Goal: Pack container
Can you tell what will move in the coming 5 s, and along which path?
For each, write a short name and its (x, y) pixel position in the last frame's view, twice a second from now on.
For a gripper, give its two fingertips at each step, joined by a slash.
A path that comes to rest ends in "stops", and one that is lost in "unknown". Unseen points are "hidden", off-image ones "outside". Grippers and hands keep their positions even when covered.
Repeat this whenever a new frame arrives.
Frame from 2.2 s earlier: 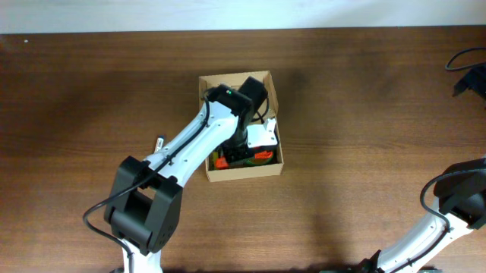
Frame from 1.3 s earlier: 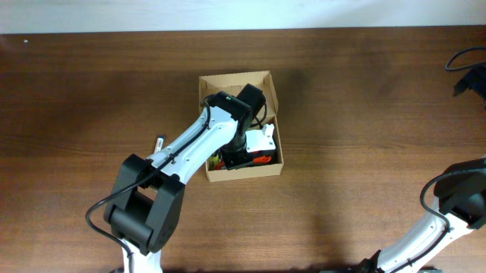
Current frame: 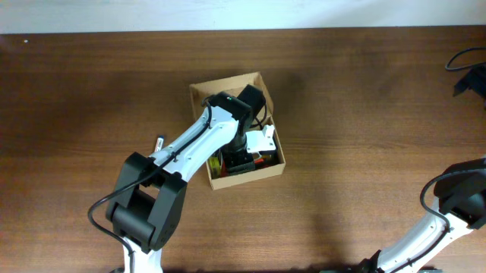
white marker with blue cap: (155, 159) (155, 159) (155, 159) (155, 159) (155, 159) (155, 159) (155, 159) (155, 159) (156, 156) (151, 91) (209, 103)
robot's left gripper: (235, 152)/(241, 173) (240, 153)/(240, 153) (205, 102)/(205, 102) (92, 124)/(116, 125) (130, 148)/(150, 152) (136, 150)/(153, 154) (149, 153)/(164, 158) (152, 158)/(165, 163) (157, 159)/(157, 160) (144, 92)/(145, 92) (234, 88)/(234, 89)

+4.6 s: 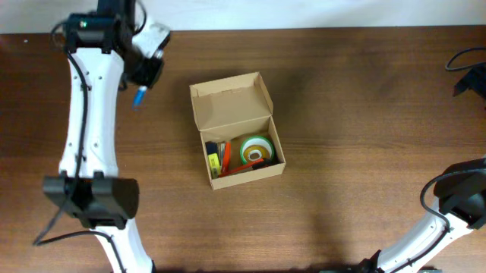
white marker with blue cap: (150, 74) (224, 111) (246, 133) (236, 146) (237, 156) (238, 165) stops
robot's left gripper: (151, 74)/(152, 75) (249, 101)/(249, 102) (239, 141)/(240, 142) (238, 145)/(238, 146) (240, 162)/(240, 163) (239, 166)/(239, 166) (239, 166)/(240, 167) (237, 161)/(242, 173) (236, 152)/(236, 152) (164, 105)/(164, 105) (112, 103)/(113, 103)
robot's right gripper: (456, 95)/outside (456, 95)/outside (456, 95)/outside (456, 95)/outside (456, 95)/outside (456, 95)/outside (456, 95)/outside (456, 95)/outside (456, 95)/outside (456, 95)/outside (457, 80)/(484, 108)

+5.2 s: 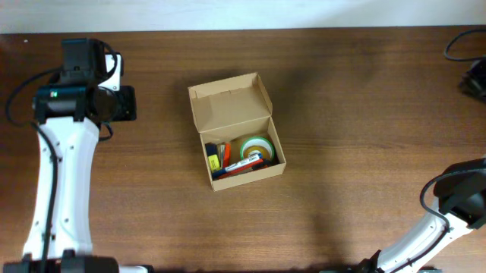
cardboard box with hinged lid: (237, 131) (237, 131) (237, 131) (237, 131) (238, 127) (240, 117) (242, 107) (242, 105) stops
white marker with blue cap: (237, 166) (237, 166) (237, 166) (237, 166) (238, 162) (239, 151) (241, 140) (241, 138) hidden hidden (239, 134)
orange utility knife: (241, 168) (241, 168) (241, 168) (241, 168) (242, 164) (243, 153) (244, 143) hidden hidden hidden (243, 137)
robot's left gripper: (119, 105)/(119, 105) (125, 108)/(125, 108) (116, 108)/(116, 108) (125, 111)/(125, 111) (125, 111)/(125, 111) (126, 111)/(126, 111) (126, 112)/(126, 112) (126, 111)/(126, 111) (127, 112)/(127, 112) (126, 106)/(126, 106) (143, 92)/(144, 92)
robot's right gripper: (458, 87)/(459, 88) (354, 85)/(354, 85) (314, 161)/(314, 161) (281, 183)/(281, 183) (248, 205)/(248, 205) (225, 190)/(225, 190) (244, 160)/(244, 160) (243, 170)/(243, 170) (225, 147)/(225, 147) (206, 141)/(206, 141) (285, 56)/(285, 56)

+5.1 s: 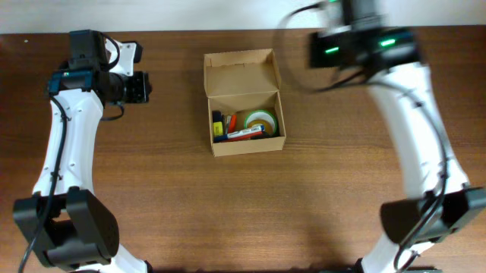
cardboard box with hinged lid: (244, 102) (244, 102) (244, 102) (244, 102) (244, 102) (243, 99) (243, 96) (242, 104) (245, 112) (254, 122) (256, 124)
robot's left gripper: (149, 88)/(150, 87) (182, 85)/(182, 85) (187, 72)/(187, 72) (196, 80)/(196, 80) (211, 83)/(211, 83) (214, 66)/(214, 66) (215, 56)/(215, 56) (209, 60)/(209, 60) (219, 76)/(219, 76) (227, 80)/(227, 80) (228, 85)/(228, 85)
robot's right gripper: (319, 49)/(319, 49) (341, 71)/(341, 71) (310, 88)/(310, 88) (302, 81)/(302, 81) (281, 83)/(281, 83) (277, 80)/(277, 80) (271, 60)/(271, 60) (260, 58)/(260, 58) (270, 65)/(270, 65) (274, 75)/(274, 75) (283, 72)/(283, 72)

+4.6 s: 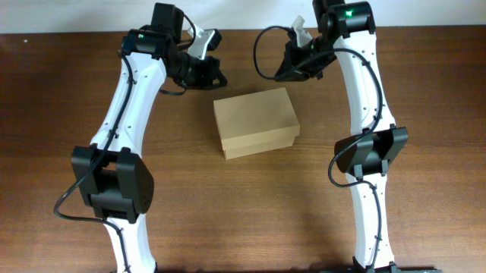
robot's left gripper: (225, 82)/(225, 82) (232, 86)/(232, 86) (226, 101)/(226, 101) (223, 126)/(223, 126) (223, 130)/(223, 130) (222, 131)/(222, 131) (193, 63)/(195, 63) (84, 46)/(99, 47) (69, 50)/(116, 50) stops
robot's right gripper: (276, 79)/(276, 79) (286, 72)/(286, 72) (297, 115)/(297, 115) (300, 123)/(300, 123) (295, 124)/(295, 124) (295, 129)/(295, 129) (327, 65)/(327, 65) (399, 65)/(400, 65) (375, 63)/(416, 72) stops

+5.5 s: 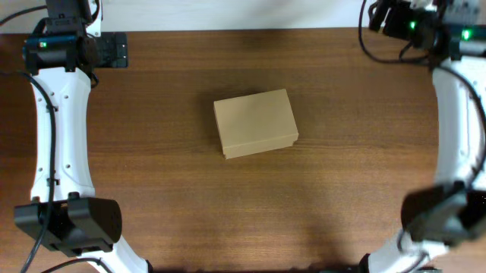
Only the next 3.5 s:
robot's left gripper: (69, 50)/(116, 50) (70, 50)/(116, 50) (70, 50)/(116, 50) (70, 50)/(116, 50) (70, 50)/(116, 50) (70, 50)/(116, 50) (70, 50)/(116, 50) (61, 73)/(116, 73)
robot's right gripper: (369, 11)/(407, 19) (370, 90)/(413, 92) (346, 158)/(387, 150) (358, 155)/(400, 153) (358, 155)/(397, 159) (353, 160)/(391, 165) stops

